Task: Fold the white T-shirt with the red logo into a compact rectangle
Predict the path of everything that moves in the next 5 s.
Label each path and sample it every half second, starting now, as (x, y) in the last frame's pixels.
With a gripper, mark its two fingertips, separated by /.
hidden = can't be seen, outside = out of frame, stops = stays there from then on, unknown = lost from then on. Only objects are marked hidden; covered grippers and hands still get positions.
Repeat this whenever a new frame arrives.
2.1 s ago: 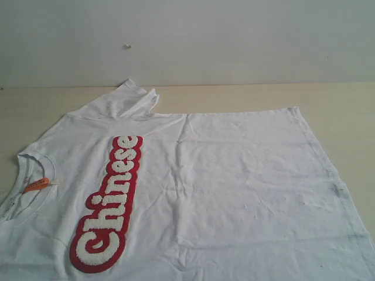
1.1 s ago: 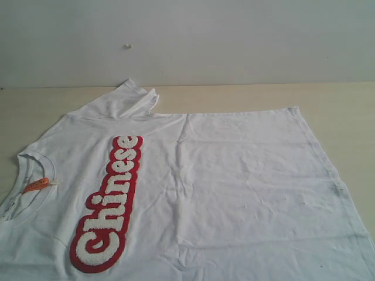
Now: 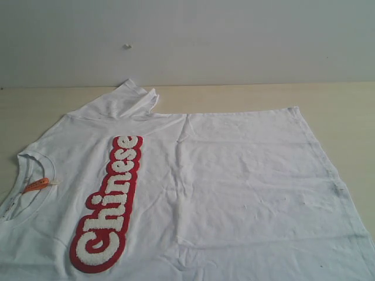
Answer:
robot's left gripper: outside outside outside outside outside (25, 88)/(26, 89) (49, 134)/(49, 135) (25, 121)/(25, 121) outside outside outside
robot's right gripper: outside outside outside outside outside (343, 71)/(343, 71) (333, 81)/(333, 81) stops

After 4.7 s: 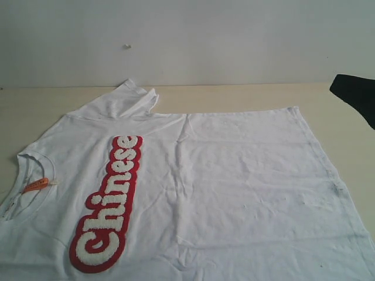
robot's left gripper: outside outside outside (19, 215)/(19, 216) (29, 207)/(29, 208) (32, 207)/(32, 207) (33, 199)/(33, 199) (34, 198)/(34, 199) (42, 192)/(42, 193) (45, 191)/(45, 191) (45, 191)/(45, 191)
robot's right gripper: (332, 82)/(333, 82) (332, 82)/(333, 82) (332, 82)/(333, 82) (335, 78)/(335, 78) (349, 42)/(350, 42) (346, 85)/(346, 84) (342, 102)/(342, 102) (325, 119)/(325, 119) (316, 127)/(316, 127) (310, 127)/(311, 127) (310, 132)/(310, 132)

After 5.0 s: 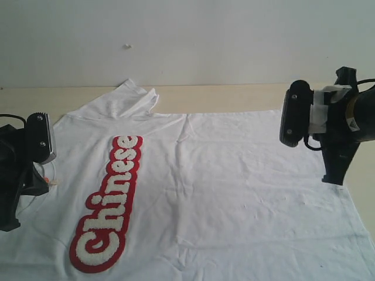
robot's left gripper: (45, 191)/(45, 191) (45, 190)/(45, 191) (45, 190)/(45, 191) (55, 192)/(55, 192) (75, 191)/(76, 192) (63, 175)/(86, 211) (46, 171)/(40, 226) (40, 173)/(40, 174) (28, 175)/(28, 175) (23, 189)/(23, 190) (26, 185)/(26, 185)
robot's right gripper: (310, 132)/(310, 132) (306, 151)/(306, 151) (291, 191)/(291, 191) (273, 186)/(274, 186) (284, 185)/(286, 177) (296, 203)/(298, 156) (316, 210)/(304, 168) (326, 183)/(323, 139) (318, 175)/(322, 149) (325, 199)/(321, 173) (320, 195)/(315, 170)

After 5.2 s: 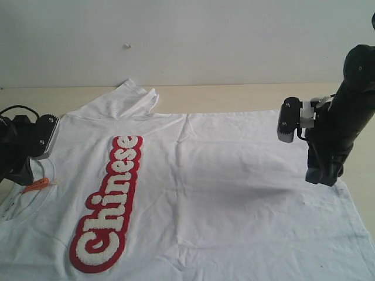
robot's left gripper: (29, 183)/(29, 183) (29, 182)/(29, 182) (36, 176)/(36, 176) (43, 169)/(43, 176) (40, 153)/(46, 196) (37, 172)/(18, 220) (41, 164)/(22, 209) (43, 169)/(25, 213) (46, 177)/(28, 219) (43, 188)/(37, 204) (42, 191)/(41, 193)
robot's right gripper: (310, 183)/(312, 157) (323, 190)/(318, 146) (323, 191)/(317, 146) (318, 188)/(315, 143) (315, 188)/(313, 143) (311, 188)/(310, 144) (326, 183)/(319, 139) (331, 206)/(321, 165) (331, 207)/(321, 166) (328, 198)/(322, 173) (324, 181)/(323, 178)

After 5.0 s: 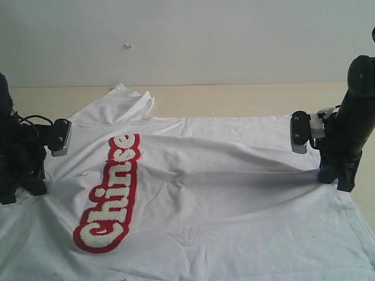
white T-shirt with red logo: (178, 194) (168, 174) (159, 147) (155, 132) (152, 165) (167, 246) (173, 249) (158, 206) (147, 196) stops
robot's left gripper: (42, 191)/(41, 193) (20, 118)/(20, 120) outside outside outside outside outside outside outside/(6, 151) outside/(11, 127) (37, 132)/(37, 132)
robot's right gripper: (324, 181)/(323, 178) (343, 136)/(342, 133) (370, 89)/(370, 85) (373, 70)/(373, 66) outside outside outside (320, 158)/(322, 155) (289, 139)/(293, 135) (270, 139)/(300, 110) (267, 132)/(268, 132)

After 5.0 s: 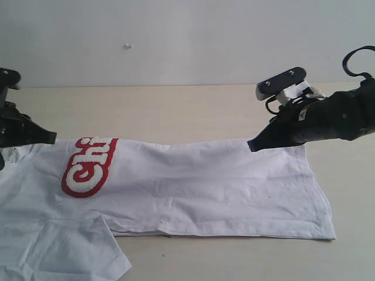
robot's left gripper: (37, 132)/(37, 132) (84, 162)/(84, 163) (93, 188)/(93, 189) outside outside outside (9, 254)/(6, 277) (30, 263)/outside outside outside outside
robot's right gripper: (267, 132)/(268, 132) (248, 158)/(248, 158) (249, 163)/(250, 163) (249, 164)/(250, 164) (250, 166)/(250, 165) (251, 171)/(252, 171) stops

